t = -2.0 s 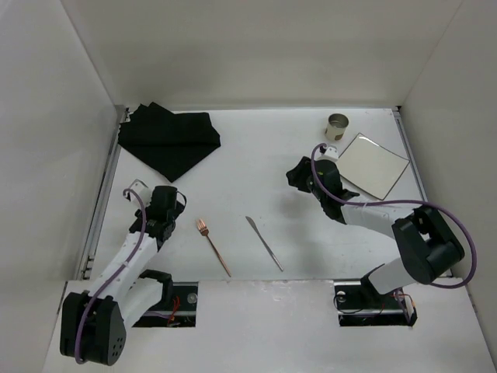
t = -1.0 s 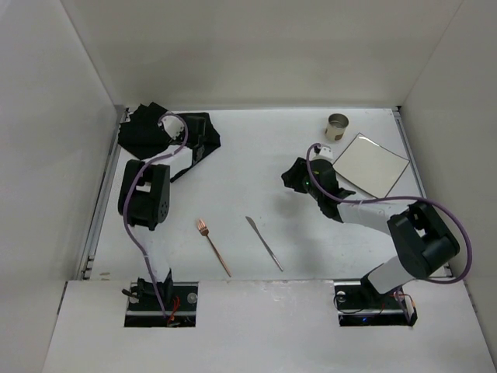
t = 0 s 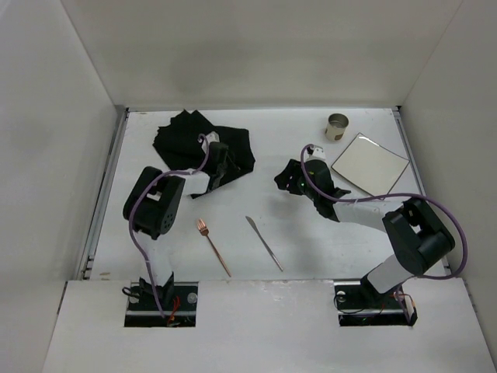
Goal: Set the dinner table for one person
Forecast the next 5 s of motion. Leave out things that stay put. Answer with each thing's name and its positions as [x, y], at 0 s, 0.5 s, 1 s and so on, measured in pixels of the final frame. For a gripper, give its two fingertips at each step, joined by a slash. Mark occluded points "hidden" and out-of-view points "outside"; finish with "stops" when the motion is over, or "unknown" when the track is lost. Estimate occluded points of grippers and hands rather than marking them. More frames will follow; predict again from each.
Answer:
black cloth placemat: [203, 151] [202, 159] [202, 159] [202, 159] [202, 159] [202, 158] [213, 158] [248, 158] [245, 164] [247, 172] [249, 176]
left gripper: [231, 166]/[234, 169] [205, 185]/[209, 190] [180, 193]/[193, 202] [170, 189]/[186, 199] [162, 190]/[179, 197] [167, 189]/[177, 194] [178, 191]/[182, 194] [190, 191]/[193, 194] [190, 201]/[193, 204] [187, 210]/[190, 213] [178, 190]/[196, 205]
right gripper: [275, 180]/[285, 190] [269, 177]/[282, 187] [252, 155]/[265, 167] [250, 154]/[263, 168] [248, 153]/[262, 166] [247, 156]/[253, 161] [263, 164]/[266, 167] [302, 195]/[305, 198] [304, 198]/[308, 201] [310, 205]/[313, 208] [307, 199]/[314, 209]

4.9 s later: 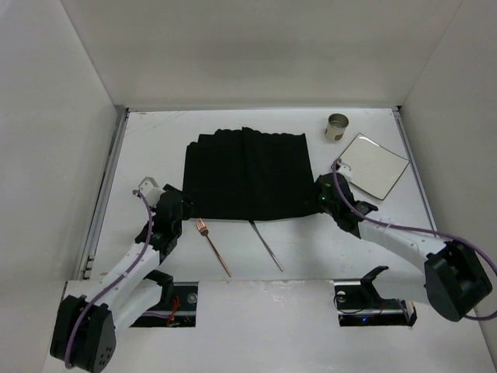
left gripper: [174, 189]/[193, 204] [213, 197]/[227, 208] [216, 185]/[228, 196] [249, 162]/[258, 172] [243, 153]/[251, 162] [230, 156]/[238, 165] [231, 180]/[240, 189] [230, 189]/[238, 201] stops
right gripper: [308, 197]/[315, 208] [295, 209]/[302, 218] [295, 203]/[301, 212] [278, 204]/[285, 213] [281, 207]/[288, 215] [280, 206]/[287, 215] [327, 178]/[333, 192] [381, 187]/[386, 200] [378, 191]/[382, 201] [380, 193]/[382, 201] [367, 190]/[370, 198]

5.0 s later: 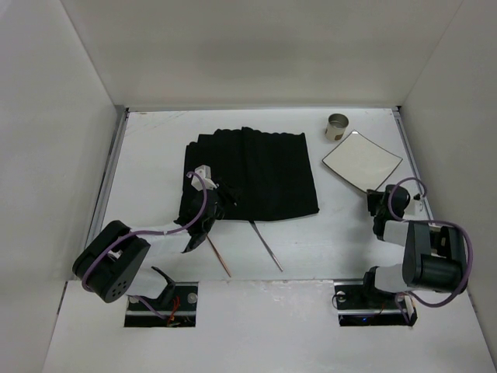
square white plate: [362, 162] [355, 162] [353, 162] [352, 161] [359, 166] [354, 171] [321, 156] [263, 167] [248, 155] [239, 157] [241, 166]
left gripper: [228, 189]/[237, 204] [228, 189]/[237, 204] [228, 189]/[237, 204] [228, 189]/[237, 204] [228, 189]/[236, 204] [223, 187]/[231, 201] [215, 185]/[224, 199] [206, 183]/[213, 195] stops
right gripper: [367, 190]/[370, 198] [362, 186]/[365, 195] [364, 183]/[367, 193] [364, 183]/[366, 189] [371, 186]/[373, 190] [369, 187]/[371, 190] [345, 173]/[348, 177] [290, 172]/[293, 176] [273, 164]/[276, 168] [265, 167]/[269, 170] [266, 177]/[269, 181]

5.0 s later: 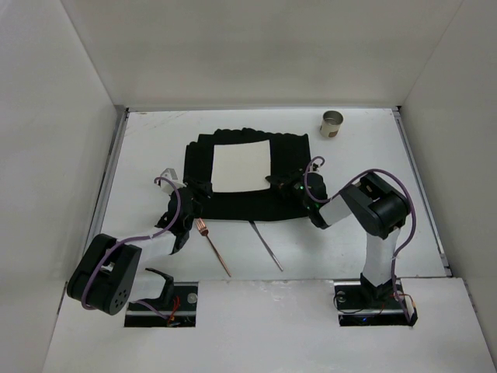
silver knife: [264, 243] [264, 243] [264, 243] [264, 243] [264, 243] [259, 253] [263, 205] [276, 180] [279, 183] stops
left gripper: [205, 183]/[211, 194] [205, 183]/[211, 194] [205, 183]/[211, 194] [205, 183]/[211, 194] [205, 183]/[211, 194] [204, 183]/[211, 194] [198, 183]/[206, 194] [198, 184]/[205, 195] [198, 184]/[206, 195] [201, 186]/[208, 197] [216, 202]/[224, 213]
right gripper: [266, 177]/[269, 181] [274, 174]/[280, 185] [278, 194]/[285, 204] [266, 231]/[274, 240] [263, 244]/[272, 250] [261, 256]/[266, 260] [265, 209]/[269, 212] [276, 185]/[279, 187] [279, 186]/[283, 188] [278, 184]/[286, 189] [287, 182]/[293, 192]

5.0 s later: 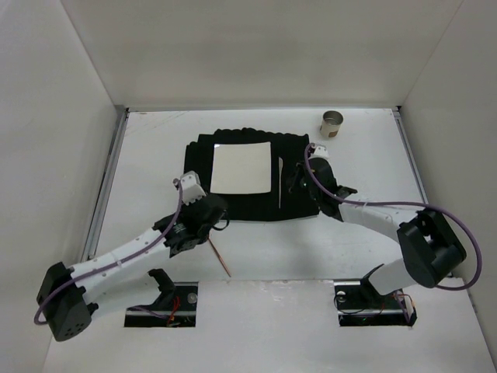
copper fork: [214, 247] [214, 247] [214, 247] [214, 247] hidden [196, 182] [202, 173] [200, 180] stops
left gripper: [217, 202]/[224, 214] [216, 254]/[228, 249] [218, 257]/[225, 253] [217, 249]/[221, 247] [209, 222]/[212, 221] [193, 182]/[197, 182] [199, 175]/[203, 175] [196, 183]/[203, 183] [196, 183]/[208, 184] [202, 185]/[214, 192] [208, 187]/[219, 200]
right gripper: [287, 182]/[293, 192] [288, 185]/[296, 194] [287, 183]/[295, 193] [287, 181]/[296, 191] [290, 180]/[298, 191] [290, 180]/[298, 191] [290, 180]/[298, 191] [290, 180]/[298, 191] [290, 180]/[298, 191] [313, 148]/[321, 158] [335, 118]/[343, 127]

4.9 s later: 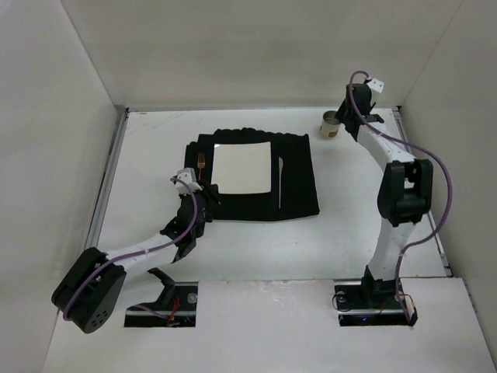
metal cup: [331, 124] [330, 123] [330, 123] [332, 123] [310, 126] [295, 135] [294, 141] stops
left gripper: [208, 187]/[219, 200] [208, 187]/[218, 200] [210, 187]/[220, 200] [209, 187]/[220, 200] [211, 187]/[221, 201] [213, 188]/[223, 202] [213, 188]/[223, 202] [212, 189]/[222, 203] [204, 190]/[214, 204] [167, 191]/[177, 205] [158, 191]/[171, 203]
right gripper: [335, 117]/[344, 126] [332, 127]/[338, 133] [333, 116]/[340, 123] [336, 118]/[342, 123] [317, 123]/[322, 127] [303, 132]/[307, 136] [301, 137]/[307, 142] [309, 159]/[312, 168] [316, 177]/[318, 189] [315, 180]/[320, 194] [315, 180]/[320, 194]

